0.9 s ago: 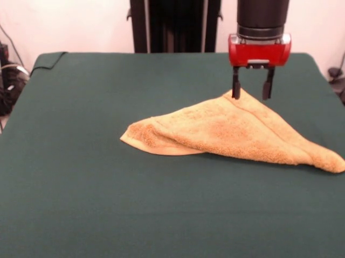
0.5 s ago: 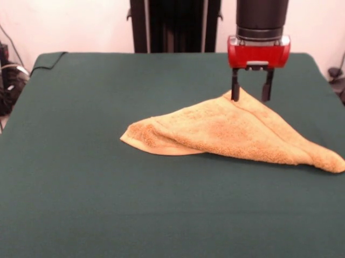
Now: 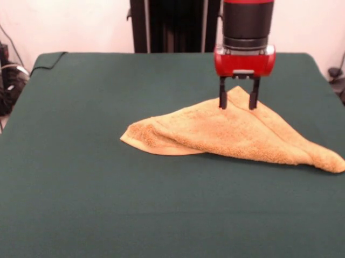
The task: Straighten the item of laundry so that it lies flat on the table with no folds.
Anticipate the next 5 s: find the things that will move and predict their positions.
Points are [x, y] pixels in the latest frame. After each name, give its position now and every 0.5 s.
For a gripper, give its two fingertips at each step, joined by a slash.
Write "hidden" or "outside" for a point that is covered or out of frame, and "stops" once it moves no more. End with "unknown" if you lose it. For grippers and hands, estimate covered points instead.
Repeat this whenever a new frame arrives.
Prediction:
gripper: [246, 110]/[225, 110] [240, 114]/[219, 114] [241, 111]/[221, 111] [244, 107]/[225, 107] [248, 107]/[229, 107] [255, 105]/[236, 106] [256, 106]/[237, 107] [250, 111]/[232, 112] [250, 111]/[232, 111] [243, 113]/[240, 113] [241, 113]/[241, 113]

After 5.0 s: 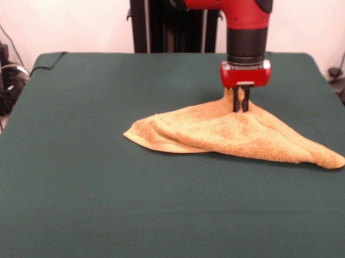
orange towel: [234, 133] [235, 133] [238, 130] [240, 129] [240, 129] [237, 130] [226, 132] [219, 132] [217, 129] [217, 122] [218, 118]
gripper: [241, 113]/[241, 113] [241, 113]/[241, 113] [244, 107]/[244, 107] [251, 95]/[251, 95] [252, 95]/[252, 95] [245, 95]/[245, 95] [226, 102]/[226, 102] [211, 105]/[211, 105] [210, 104]/[210, 104] [214, 87]/[214, 87] [220, 82]/[220, 82]

